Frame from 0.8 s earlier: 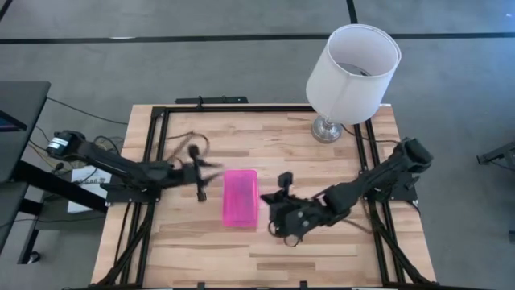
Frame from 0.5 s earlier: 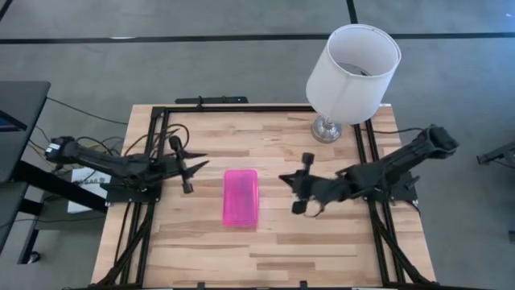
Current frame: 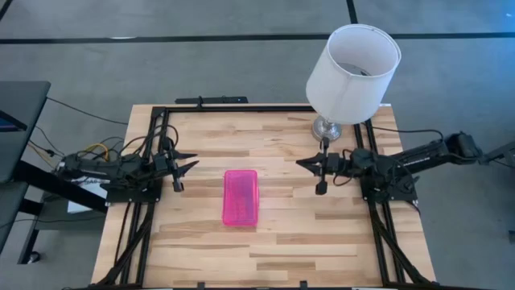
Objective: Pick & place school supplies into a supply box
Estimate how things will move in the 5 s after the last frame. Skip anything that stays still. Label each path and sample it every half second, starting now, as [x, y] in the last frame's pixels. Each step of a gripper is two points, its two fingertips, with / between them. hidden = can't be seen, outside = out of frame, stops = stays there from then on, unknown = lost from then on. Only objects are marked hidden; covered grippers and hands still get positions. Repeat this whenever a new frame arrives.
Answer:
robot's right gripper: [296, 162]/[296, 162] [303, 160]/[303, 160] [306, 157]/[306, 157] [318, 162]/[318, 162] [325, 162]/[325, 162] stops

